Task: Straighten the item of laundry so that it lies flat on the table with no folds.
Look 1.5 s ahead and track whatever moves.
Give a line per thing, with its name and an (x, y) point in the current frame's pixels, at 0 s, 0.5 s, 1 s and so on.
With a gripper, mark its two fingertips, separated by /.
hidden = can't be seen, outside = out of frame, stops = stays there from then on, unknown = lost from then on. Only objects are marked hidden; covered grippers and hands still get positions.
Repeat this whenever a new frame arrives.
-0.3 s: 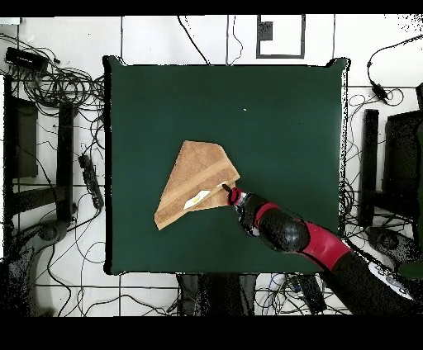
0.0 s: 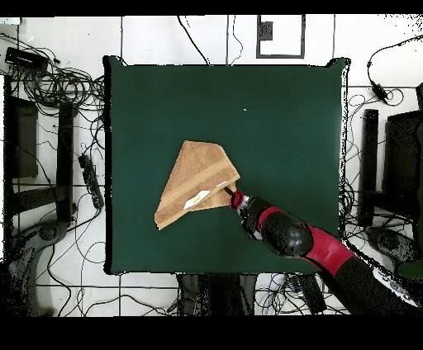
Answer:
red and black robot gripper: (225, 188)/(227, 188) (229, 196)/(230, 196) stops

